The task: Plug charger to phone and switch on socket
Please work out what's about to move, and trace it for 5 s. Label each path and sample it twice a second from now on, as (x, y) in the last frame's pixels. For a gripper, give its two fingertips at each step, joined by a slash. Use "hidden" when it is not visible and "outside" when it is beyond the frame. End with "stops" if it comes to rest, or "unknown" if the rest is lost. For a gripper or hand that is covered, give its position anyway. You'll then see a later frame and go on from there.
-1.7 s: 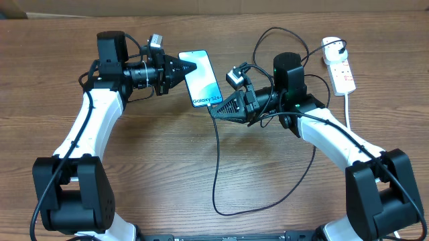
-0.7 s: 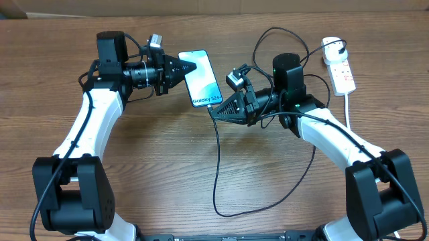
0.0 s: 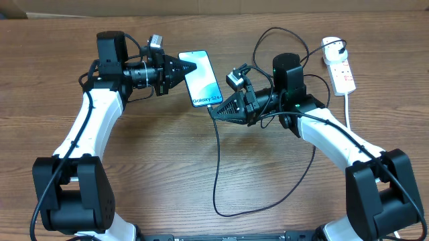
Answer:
robot's left gripper: (195, 69)/(195, 69) (195, 69)/(195, 69) (195, 69)/(195, 69) (195, 73)/(195, 73) (198, 73)/(198, 73) (199, 74)/(199, 74) (199, 74)/(199, 74) (203, 76)/(203, 76) (192, 73)/(192, 73) (195, 76)/(195, 76) (195, 78)/(195, 78)
robot's right gripper: (213, 116)/(213, 116) (213, 116)/(213, 116) (213, 115)/(213, 115) (213, 116)/(213, 116) (214, 117)/(214, 117) (214, 117)/(214, 117) (214, 117)/(214, 118) (212, 110)/(213, 118) (225, 97)/(226, 108) (227, 101)/(228, 113) (227, 104)/(229, 112)

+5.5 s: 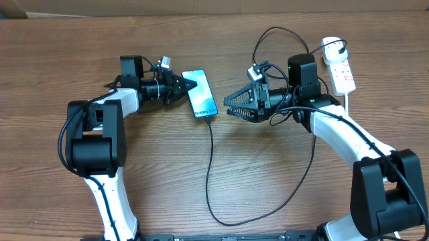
robot's left gripper: (196, 85)/(196, 85) (197, 83)/(197, 83) (198, 83)/(198, 83) (196, 85)/(199, 81) (191, 86)/(196, 79) (185, 90)/(191, 84) (173, 94)/(183, 87) (162, 100)/(176, 93) (117, 83)/(151, 73) (98, 116)/(136, 103) (106, 116)/(142, 103)
robot's right gripper: (227, 103)/(229, 111) (226, 104)/(229, 112) (226, 104)/(229, 113) (226, 104)/(229, 113) (227, 105)/(230, 113) (228, 108)/(236, 119) (232, 112)/(244, 124) (239, 121)/(253, 132) (269, 115)/(293, 126) (322, 100)/(352, 121) (366, 50)/(396, 71)

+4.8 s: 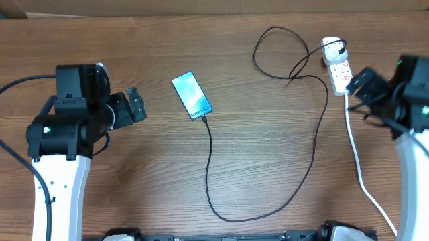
robot's left gripper: (103, 115)/(140, 103) (110, 117)/(144, 104) (114, 109)/(147, 97) (124, 112)/(155, 99) (83, 122)/(124, 107) (88, 121)/(128, 106) (85, 150)/(124, 135) (86, 141)/(124, 125) stops
robot's right gripper: (358, 77)/(386, 102) (362, 51)/(393, 70) (364, 55)/(396, 73) (365, 58)/(396, 76) (373, 58)/(404, 76) (372, 58)/(402, 77) (373, 56)/(403, 75) (370, 52)/(399, 71) (360, 54)/(387, 71) (354, 58)/(379, 75) (350, 63)/(375, 78)

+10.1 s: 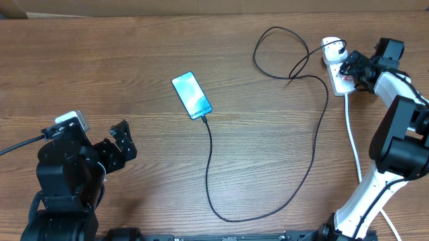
robot's right gripper: (347, 63)/(370, 78) (347, 63)/(370, 79) (347, 63)/(370, 79) (346, 64)/(370, 79) (346, 64)/(369, 79) (367, 32)/(395, 50) (385, 57)/(416, 84) (362, 113)/(392, 140) (345, 143)/(373, 171) (345, 144)/(373, 171) (345, 128)/(374, 150)

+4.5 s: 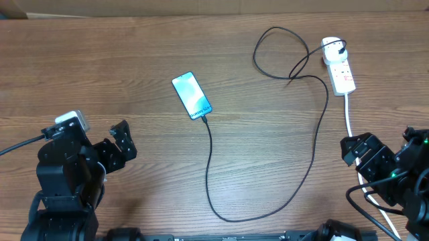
robot's right gripper: (344, 144)/(373, 171) (347, 128)/(376, 152) (311, 128)/(342, 132) (293, 132)/(320, 127) (294, 136)/(322, 127) (299, 136)/(332, 125) (301, 137)/(335, 127) (304, 135)/(338, 130) stops

